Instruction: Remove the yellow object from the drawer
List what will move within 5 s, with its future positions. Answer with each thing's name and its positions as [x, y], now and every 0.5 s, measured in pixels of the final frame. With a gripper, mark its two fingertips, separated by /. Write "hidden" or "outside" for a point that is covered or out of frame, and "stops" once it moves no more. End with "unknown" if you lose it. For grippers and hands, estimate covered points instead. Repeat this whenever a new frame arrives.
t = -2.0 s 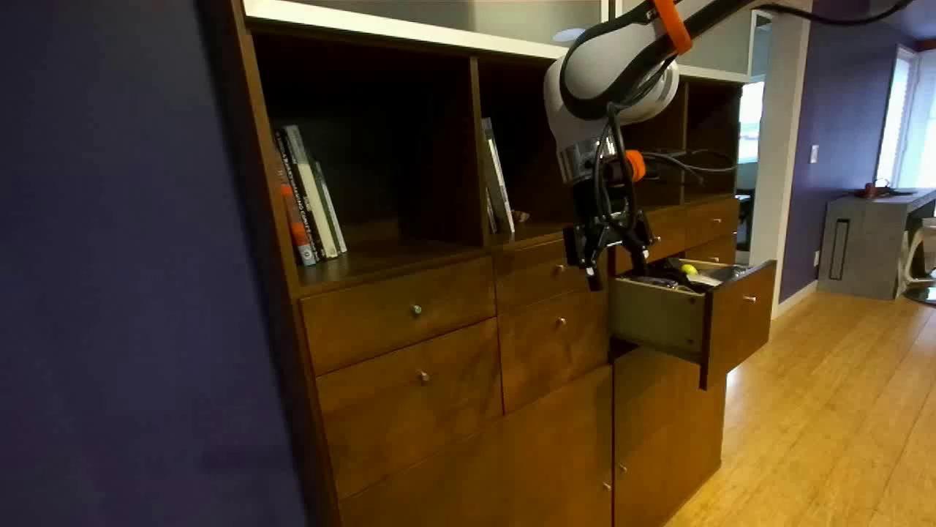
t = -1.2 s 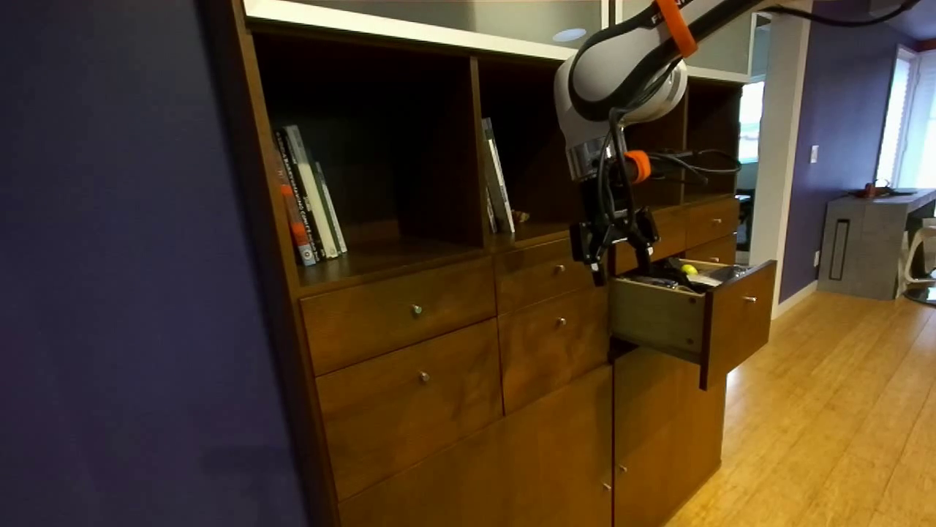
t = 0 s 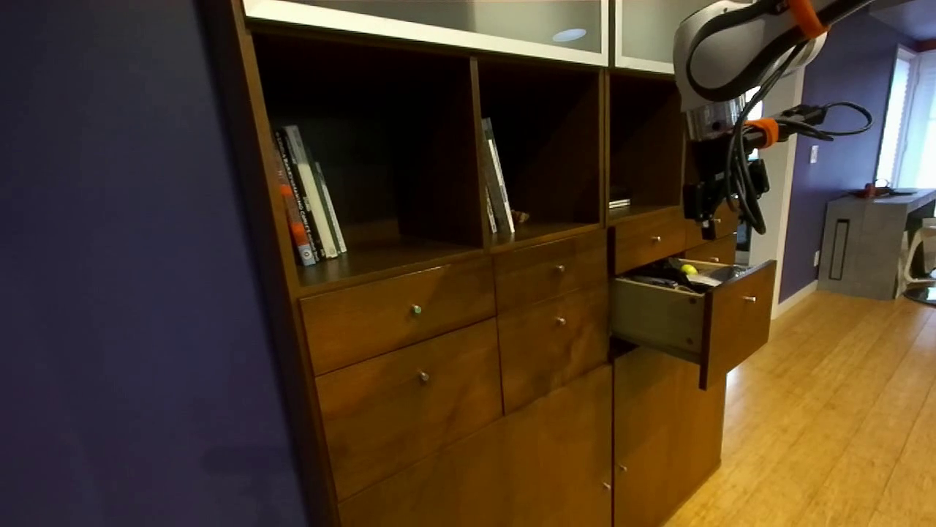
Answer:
gripper: [751, 221]/[711, 238] [754, 222]/[714, 236] [772, 220]/[741, 231] [753, 230]/[730, 240] [738, 243]/[713, 251] [737, 242]/[712, 249] [725, 247]/[703, 255] [718, 256]/[699, 263] [707, 259]/[690, 265] [697, 265]/[685, 270] [695, 270]/[684, 274]

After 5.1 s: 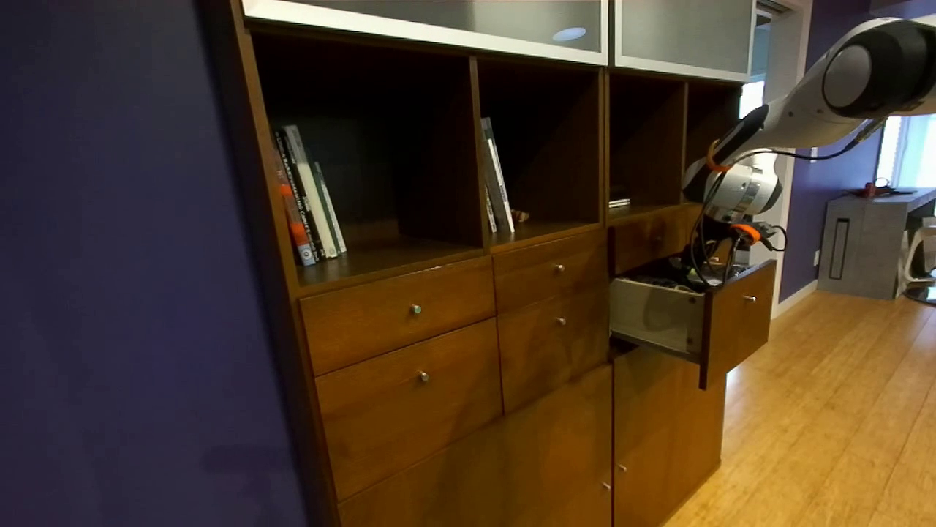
small yellow ball: [689, 271] [689, 271] [690, 261] [697, 251] [693, 216] [667, 187] [646, 195] [636, 201] [629, 203] stops
gripper: [694, 271]/[685, 275] [694, 271]/[685, 275] [693, 256]/[685, 260] [697, 248]/[694, 251] [695, 215]/[696, 217] [669, 180]/[666, 183] [647, 189]/[642, 195] [643, 199]/[637, 206] [634, 199]/[628, 206] [630, 198]/[621, 211] [642, 194]/[629, 210]

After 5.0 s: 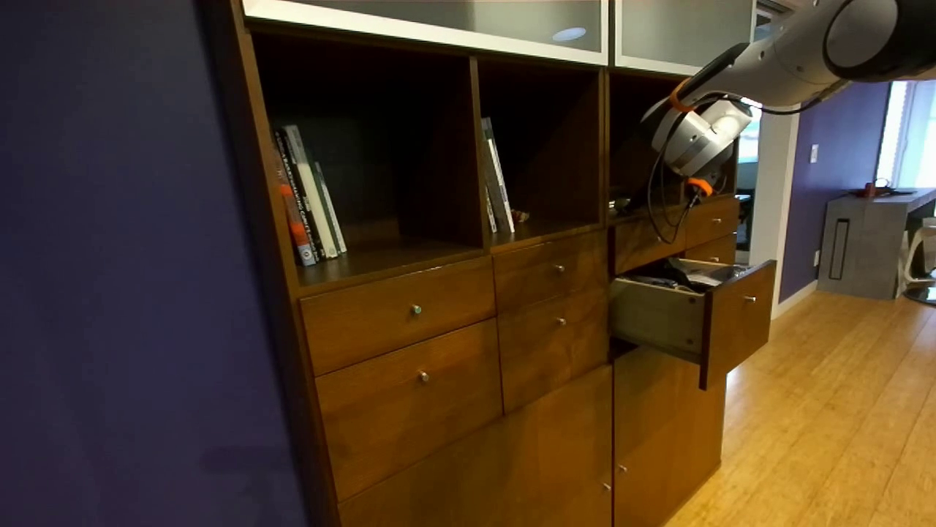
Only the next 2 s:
gripper: [642, 194]/[629, 210] [664, 198]/[646, 210] [682, 201]/[661, 206] [699, 205]/[677, 204] [719, 212]/[695, 213]

